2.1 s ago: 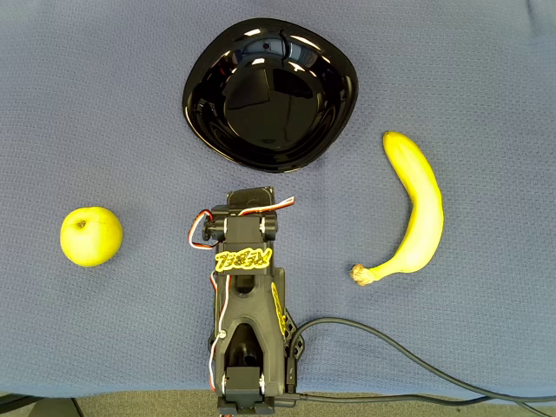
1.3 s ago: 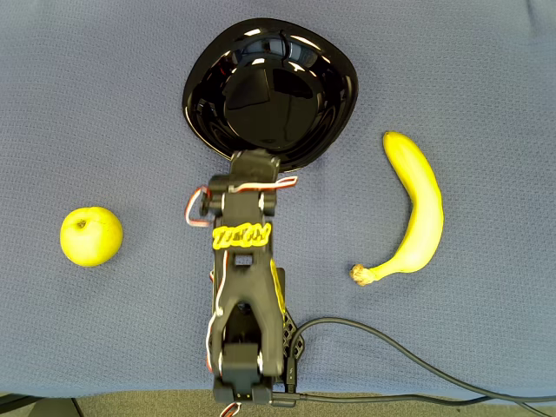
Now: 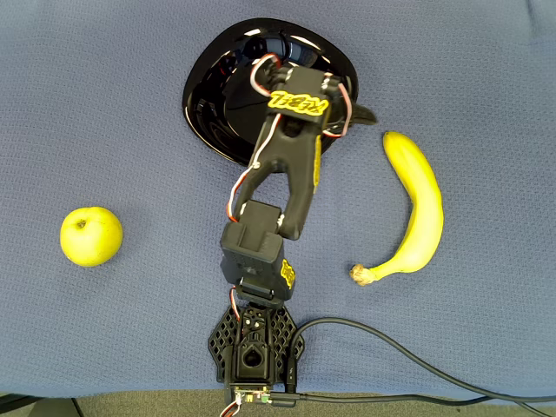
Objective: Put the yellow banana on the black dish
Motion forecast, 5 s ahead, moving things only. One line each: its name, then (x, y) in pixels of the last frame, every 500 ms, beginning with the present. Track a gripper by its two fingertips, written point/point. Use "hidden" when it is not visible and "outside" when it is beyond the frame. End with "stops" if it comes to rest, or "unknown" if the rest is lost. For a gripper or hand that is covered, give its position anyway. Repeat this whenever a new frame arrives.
yellow banana: (419, 209) (419, 209) (419, 209) (419, 209) (419, 209) (419, 209) (419, 209) (418, 209) (415, 210) (405, 212) (399, 206)
black robot gripper: (296, 116)/(377, 121) (357, 135)/(438, 165) (421, 165)/(504, 204) (425, 174)/(503, 206) (412, 171)/(490, 195) (408, 178)/(486, 193) (405, 185)/(467, 202) (405, 186)/(448, 203) (403, 186)/(442, 203) (392, 185)/(431, 200) (386, 178)/(424, 193)

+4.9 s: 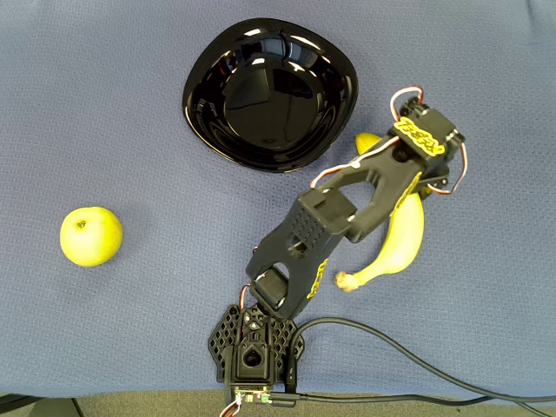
yellow banana: (399, 209) (403, 187) (351, 155) (301, 125) (283, 110) (270, 112) (274, 105) (279, 102) (281, 102) (276, 97) (273, 96)
black robot gripper: (386, 182)/(424, 196) (385, 157)/(423, 169) (330, 132)/(366, 129) (278, 109)/(311, 92) (261, 100)/(288, 77) (249, 103)/(275, 80) (253, 98)/(278, 75) (258, 97)/(283, 74) (260, 97)/(287, 73) (261, 98)/(298, 69) (260, 98)/(299, 67)

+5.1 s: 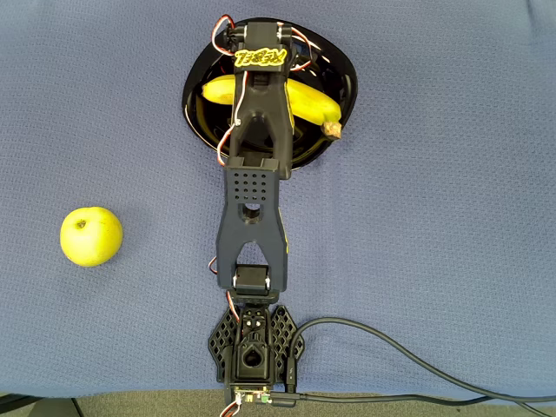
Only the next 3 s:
black robot gripper: (260, 98)/(299, 67) (255, 104)/(289, 76) (252, 118)/(280, 93) (255, 160)/(271, 142) (258, 201)/(263, 191) (257, 220)/(258, 213) (257, 220)/(258, 213)

